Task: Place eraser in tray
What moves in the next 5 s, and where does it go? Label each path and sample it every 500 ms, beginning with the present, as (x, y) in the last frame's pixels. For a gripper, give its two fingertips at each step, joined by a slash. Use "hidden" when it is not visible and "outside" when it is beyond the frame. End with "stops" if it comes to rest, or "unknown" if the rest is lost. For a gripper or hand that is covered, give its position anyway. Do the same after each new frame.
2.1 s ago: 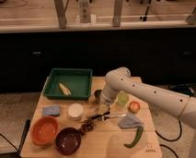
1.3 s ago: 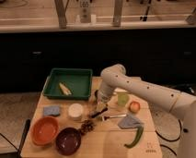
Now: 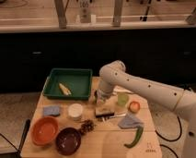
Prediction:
wooden eraser with black felt: (105, 112) (105, 112) (105, 112) (105, 112) (105, 112) (104, 113) (103, 114) (103, 111) (103, 106) (103, 100) (101, 97)
silver fork: (112, 117) (112, 117) (112, 117) (112, 117) (112, 117) (112, 119) (112, 121) stops
robot's right gripper: (99, 106)/(99, 104) (101, 111)/(101, 102) (103, 117)/(104, 99) (104, 120)/(106, 102) (104, 122)/(106, 105) (104, 121)/(105, 110) (104, 116)/(104, 115) (104, 112)/(104, 111) (105, 106)/(105, 105) (105, 101)/(105, 99) (100, 96)/(100, 95)

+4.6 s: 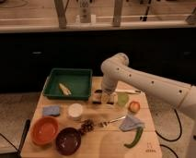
wooden eraser with black felt: (103, 99) (100, 97) (97, 95) (94, 93) (91, 91) (88, 90) (85, 88) (84, 87) (84, 86) stops
robot's right gripper: (105, 99)/(105, 98) (100, 96)/(100, 95) (97, 93)/(97, 92) (94, 91)/(94, 90) (91, 89)/(91, 88) (88, 88)/(87, 87) (85, 87)/(85, 86) (83, 86)/(83, 85) (82, 84)/(82, 83) stops

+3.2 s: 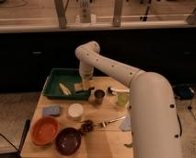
wooden eraser with black felt: (84, 87) (84, 86) (84, 86) (84, 85) (84, 84) (83, 84) (83, 83) (83, 82) (83, 82) stops
robot's right gripper: (85, 86)/(85, 85) (83, 85)/(83, 84) (82, 84)/(82, 83) (82, 84)/(82, 83) (82, 83)/(82, 82) (82, 83)/(82, 82) (83, 84)/(82, 81) (83, 84)/(82, 79) (83, 84)/(82, 79) (84, 83)/(82, 78) (85, 85)/(82, 76)

